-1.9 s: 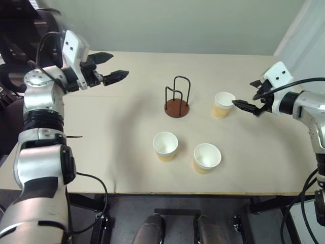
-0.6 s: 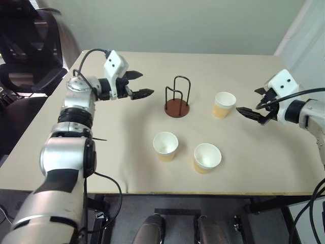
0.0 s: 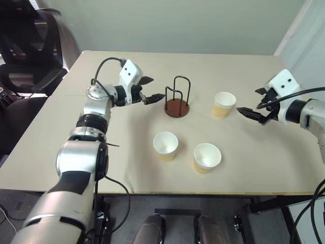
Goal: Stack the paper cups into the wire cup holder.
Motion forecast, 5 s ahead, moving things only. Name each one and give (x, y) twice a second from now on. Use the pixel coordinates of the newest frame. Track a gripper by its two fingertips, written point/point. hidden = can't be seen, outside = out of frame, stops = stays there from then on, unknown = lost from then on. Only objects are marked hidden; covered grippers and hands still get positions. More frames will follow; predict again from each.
wire cup holder with brown base: (178, 99) (178, 99) (178, 99) (178, 99) (178, 99) (180, 99) (182, 100) (183, 107) (189, 113) (193, 118) (194, 119)
left gripper: (154, 80)/(166, 95) (155, 82)/(166, 97) (157, 89)/(168, 104) (162, 91)/(172, 105) (165, 93)/(175, 107) (170, 96)/(178, 106) (175, 98)/(181, 105) (177, 106)/(179, 108) (181, 110)/(182, 113) (186, 114)/(188, 117) (185, 110)/(191, 124)
right gripper: (254, 90)/(236, 108) (240, 84)/(223, 103) (237, 83)/(224, 102) (237, 87)/(224, 106) (239, 89)/(225, 109) (242, 90)/(227, 109) (243, 91)/(228, 109) (247, 92)/(231, 110) stops

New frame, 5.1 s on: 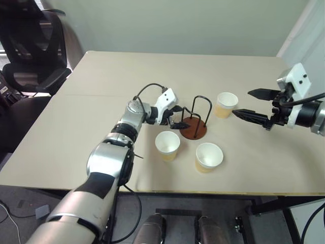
yellow and white paper cup: (224, 105) (224, 105) (224, 105) (224, 105) (224, 105) (224, 105) (224, 105) (219, 97) (214, 88) (208, 78) (199, 89)
left gripper: (184, 109)/(191, 126) (174, 107)/(181, 123) (168, 101)/(173, 118) (164, 96)/(168, 113) (162, 92)/(164, 110) (161, 93)/(163, 111) (161, 93)/(163, 111) (161, 95)/(164, 113) (163, 97)/(165, 115) (164, 99)/(166, 117) (159, 98)/(161, 116)
right gripper: (247, 93)/(232, 111) (249, 92)/(234, 110) (247, 92)/(234, 111) (242, 93)/(233, 113) (238, 93)/(231, 114) (233, 98)/(228, 118) (228, 103)/(226, 122) (226, 97)/(222, 114) (221, 89)/(215, 103) (215, 81)/(209, 91) (206, 90)/(200, 101)

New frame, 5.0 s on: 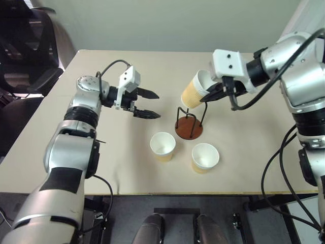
yellow and white paper cup: (199, 89) (200, 94) (190, 116) stops
yellow and white paper cup: (207, 158) (207, 158) (207, 158) (207, 158) (205, 156) (205, 156) (205, 156) (207, 155) (217, 143) (236, 81) (204, 79)
left gripper: (159, 98)/(161, 116) (159, 97)/(161, 115) (159, 97)/(161, 115) (158, 100)/(158, 119) (158, 115)/(155, 134) (159, 115)/(156, 134) (160, 115)/(156, 134) (159, 115)/(156, 134) (158, 114)/(155, 133) (157, 111)/(155, 130) (157, 110)/(155, 129)
right gripper: (206, 90)/(200, 101) (207, 96)/(202, 105) (195, 92)/(200, 117) (212, 92)/(212, 121) (217, 127)/(216, 154) (212, 136)/(214, 164) (206, 145)/(212, 174) (206, 156)/(211, 175) (220, 147)/(219, 155) (241, 87)/(237, 95) (210, 84)/(205, 94)

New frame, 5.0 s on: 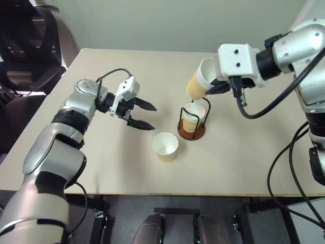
yellow and white paper cup: (204, 79) (201, 93) (198, 96) (199, 100) (196, 106) (193, 112) (190, 113) (187, 112) stops
left gripper: (157, 110)/(155, 129) (157, 110)/(156, 128) (157, 107)/(155, 126) (157, 107)/(156, 126) (151, 105)/(150, 124) (142, 102)/(142, 122) (133, 100)/(132, 120) (126, 100)/(126, 121) (125, 100)/(125, 120) (121, 100)/(121, 121) (119, 101)/(119, 122)
right gripper: (210, 84)/(205, 94) (206, 98)/(203, 106) (203, 101)/(201, 108) (205, 105)/(203, 112) (201, 103)/(200, 116) (196, 100)/(197, 119) (190, 110)/(193, 131) (179, 128)/(184, 147) (166, 137)/(174, 154) (165, 138)/(173, 155) (164, 138)/(172, 155)

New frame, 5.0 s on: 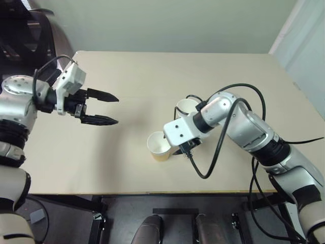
left gripper: (119, 101)/(119, 122) (112, 82)/(115, 105) (117, 64)/(121, 89) (124, 53)/(129, 79) (134, 47)/(139, 74) (141, 51)/(145, 77) (148, 73)/(147, 97) (152, 91)/(147, 115) (157, 100)/(148, 125) (157, 102)/(146, 127) (156, 102)/(145, 128)

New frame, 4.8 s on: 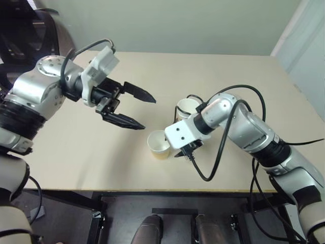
yellow and white paper cup: (160, 145) (161, 144) (162, 142) (163, 140) (187, 132) (219, 136) (215, 133) (211, 130) (209, 128) stops
left gripper: (156, 102)/(145, 128) (156, 102)/(145, 128) (155, 103)/(144, 128) (155, 103)/(145, 128) (152, 100)/(143, 124) (153, 99)/(145, 122) (146, 93)/(141, 116) (140, 87)/(137, 109) (136, 84)/(135, 106) stops
right gripper: (165, 140)/(174, 157) (166, 143)/(172, 154) (167, 145)/(171, 152) (167, 146)/(170, 150) (193, 134)/(192, 140) (225, 138)/(225, 144) (220, 129)/(222, 139) (216, 120)/(220, 133) (212, 117)/(218, 131) (211, 123)/(217, 136) (209, 130)/(213, 140)

